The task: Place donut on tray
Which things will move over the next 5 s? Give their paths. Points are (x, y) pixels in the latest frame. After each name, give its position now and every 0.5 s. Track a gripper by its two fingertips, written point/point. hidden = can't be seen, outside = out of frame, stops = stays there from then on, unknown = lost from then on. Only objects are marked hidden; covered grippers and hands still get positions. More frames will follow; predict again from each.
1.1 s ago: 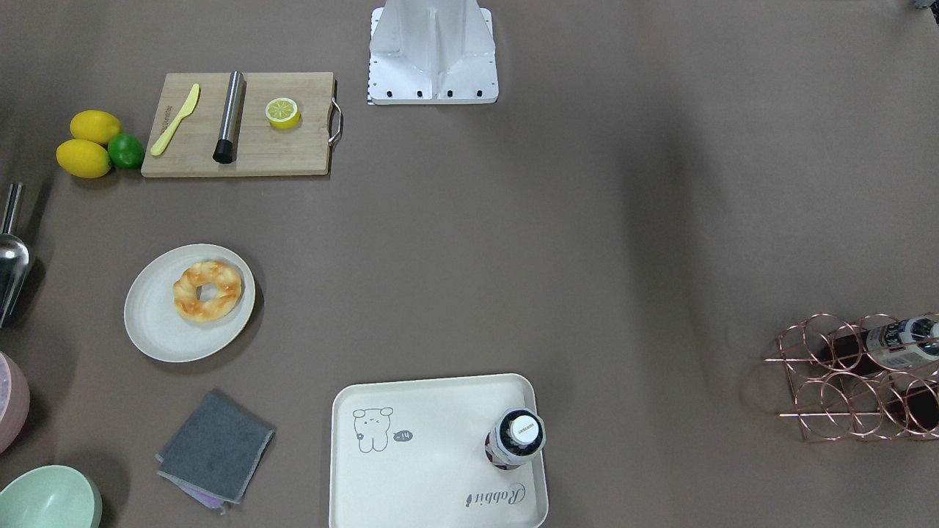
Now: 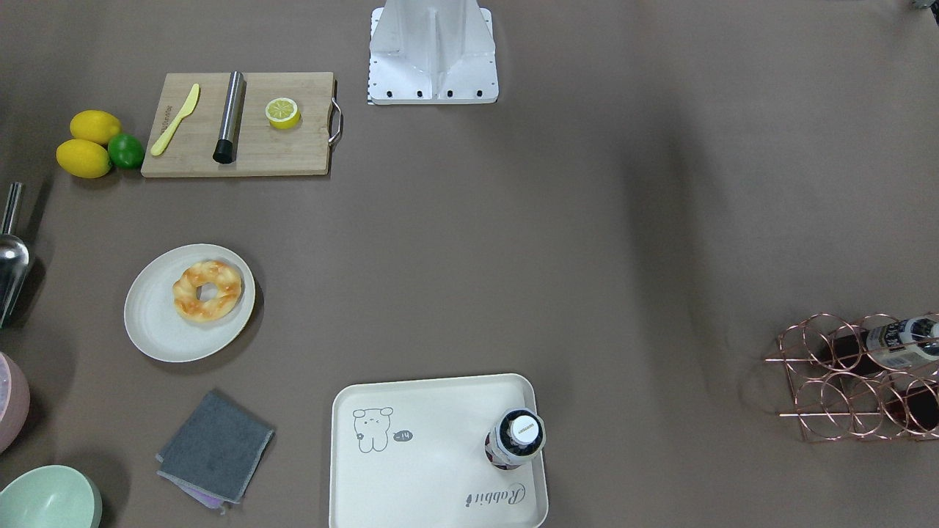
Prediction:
white round plate: (189, 302) (189, 302) (189, 302) (189, 302) (189, 302) (189, 302) (189, 302) (190, 302) (198, 303) (206, 305) (226, 306)
golden donut: (207, 290) (207, 290) (207, 290) (207, 290) (207, 290) (207, 290) (207, 290) (207, 290) (216, 292) (225, 293) (245, 294)
black robot gripper: outside outside outside outside outside outside (138, 296)/(135, 288) (158, 299)/(154, 290) (157, 299)/(153, 292) (155, 298)/(153, 293) (169, 298)/(167, 293)

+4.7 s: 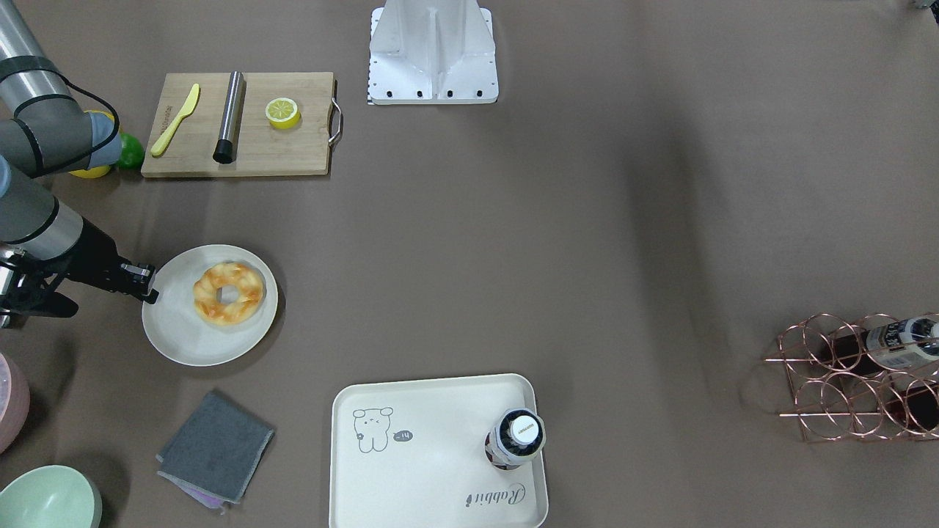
white round plate: (210, 305) (236, 306) (282, 336) (342, 399) (392, 452) (406, 464) stops
golden donut: (229, 293) (255, 295) (302, 321) (361, 384) (411, 442) (425, 456) stops
black robot gripper: (154, 298)/(153, 293) (179, 298)/(176, 293) (220, 324)/(217, 320) (275, 382)/(273, 377) (330, 435)/(330, 430) (350, 451)/(349, 441) (297, 428)/(296, 415) (211, 392)/(211, 380) outside outside outside

